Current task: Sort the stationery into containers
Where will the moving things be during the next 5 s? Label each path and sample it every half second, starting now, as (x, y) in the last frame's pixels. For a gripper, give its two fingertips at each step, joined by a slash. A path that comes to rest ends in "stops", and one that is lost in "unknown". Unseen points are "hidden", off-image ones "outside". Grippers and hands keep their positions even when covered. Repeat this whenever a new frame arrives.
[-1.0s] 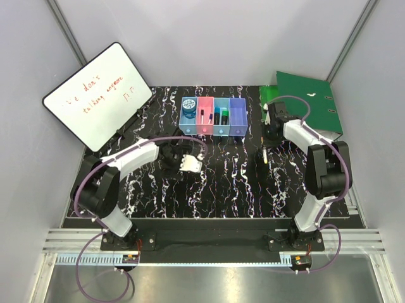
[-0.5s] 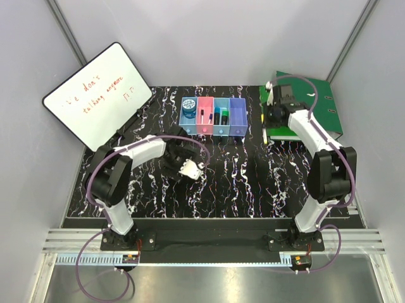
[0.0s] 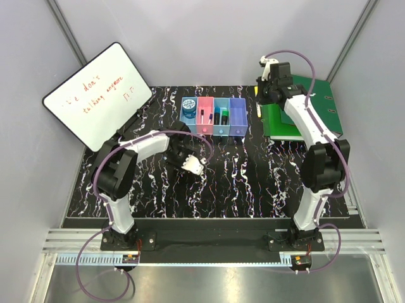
white pen with yellow cap: (258, 102) (248, 99) (239, 105) (234, 115) (237, 118) (240, 118) stops
white pen with blue cap: hidden hidden (181, 165) (186, 158) (196, 140) (210, 120) (224, 110) (236, 108) (241, 111) (240, 115) (236, 118)
robot's left gripper: (183, 159)/(177, 168) (182, 160)/(178, 166) (179, 164)/(179, 165) (186, 159)/(186, 159) (199, 136)/(198, 136) (211, 119)/(211, 120) (225, 107)/(225, 107) (239, 103)/(239, 103) (241, 108)/(241, 108) (234, 113)/(237, 114) (233, 112)/(242, 114)
robot's right gripper: (257, 100)/(258, 99) (247, 98)/(248, 98) (238, 102)/(239, 102) (234, 116)/(235, 116) (232, 120)/(240, 117) (235, 109)/(244, 106) (254, 105)/(265, 103) (256, 111)/(267, 109) (255, 108)/(267, 107) stops

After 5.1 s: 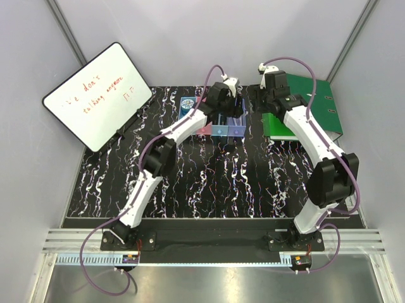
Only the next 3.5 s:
robot's left gripper: (231, 109)/(242, 112) (198, 87)/(218, 99) (169, 120)/(187, 134) (147, 125)/(168, 137) (133, 134)/(156, 145) stops
robot's right gripper: (251, 107)/(267, 105) (250, 115)/(271, 108) (257, 118)/(277, 106) (261, 120)/(282, 108) (267, 126)/(290, 115) stops

